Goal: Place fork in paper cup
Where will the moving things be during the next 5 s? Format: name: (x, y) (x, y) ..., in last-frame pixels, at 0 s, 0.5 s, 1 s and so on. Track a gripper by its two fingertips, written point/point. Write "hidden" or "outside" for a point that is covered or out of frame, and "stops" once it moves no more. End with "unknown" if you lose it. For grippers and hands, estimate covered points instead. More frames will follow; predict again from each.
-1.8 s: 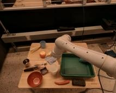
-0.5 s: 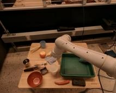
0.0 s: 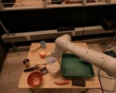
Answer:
robot's right gripper: (58, 63)/(46, 58) (58, 63)/(46, 57) (56, 59)/(45, 52) (53, 52)/(43, 45) (53, 55)/(43, 49) (50, 61)/(40, 55) (45, 60)/(40, 57) (47, 63)/(39, 59) (46, 64)/(38, 60) (46, 64)/(37, 61) (47, 65)/(38, 61)

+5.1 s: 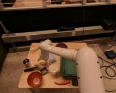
metal fork: (39, 65) (39, 65) (38, 65) (40, 65) (43, 61) (47, 57) (50, 55) (55, 56) (57, 56) (59, 57) (59, 59)
robot's right gripper: (47, 65)/(38, 61) (47, 65)/(40, 62) (46, 64)/(42, 62) (46, 61)/(45, 61) (47, 57)/(47, 57) (52, 53)/(51, 53) (55, 51)/(54, 50) (60, 51)/(59, 51) (64, 51)/(63, 50) (65, 51)/(64, 51) (65, 53)/(64, 53)

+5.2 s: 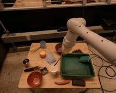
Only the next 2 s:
metal fork: (59, 60) (57, 62) (56, 64) (55, 65) (55, 66)
robot's right gripper: (65, 54)/(64, 54) (63, 55)/(62, 55) (61, 58)/(60, 58) (60, 59)/(57, 60) (62, 60)/(54, 61)

